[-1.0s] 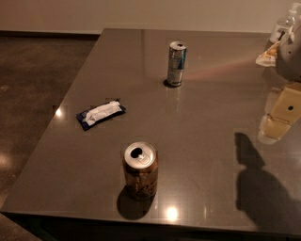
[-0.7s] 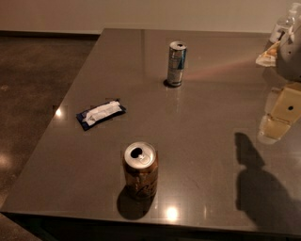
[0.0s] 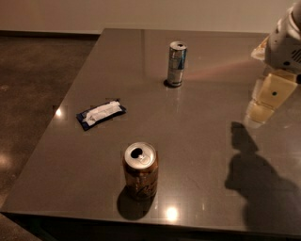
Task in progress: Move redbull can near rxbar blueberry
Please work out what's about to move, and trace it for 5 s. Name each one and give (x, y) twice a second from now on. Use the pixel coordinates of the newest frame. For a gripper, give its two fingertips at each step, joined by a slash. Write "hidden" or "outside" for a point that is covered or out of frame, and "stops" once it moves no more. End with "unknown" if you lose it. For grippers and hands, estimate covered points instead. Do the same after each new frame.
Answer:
blue and silver Red Bull can: (176, 64) (176, 64) (176, 64) (176, 64) (176, 64) (176, 64) (176, 64) (176, 64) (175, 63) (160, 62) (146, 63)
robot gripper: (251, 124)/(256, 96) (234, 104)/(241, 80) (216, 90)/(225, 68) (197, 79)/(207, 60) (179, 72)/(190, 55) (174, 69)/(186, 53) (169, 67)/(181, 51) (166, 63)/(177, 51) (169, 59)/(174, 53) (154, 58)/(159, 52) (140, 60)/(145, 53)

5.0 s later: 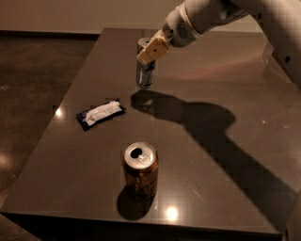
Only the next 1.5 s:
blue and silver Red Bull can: (146, 63) (137, 69) (134, 77) (133, 80)
robot gripper: (140, 60)/(145, 53) (132, 67)/(137, 60) (128, 76)/(134, 68) (127, 79)/(133, 71)

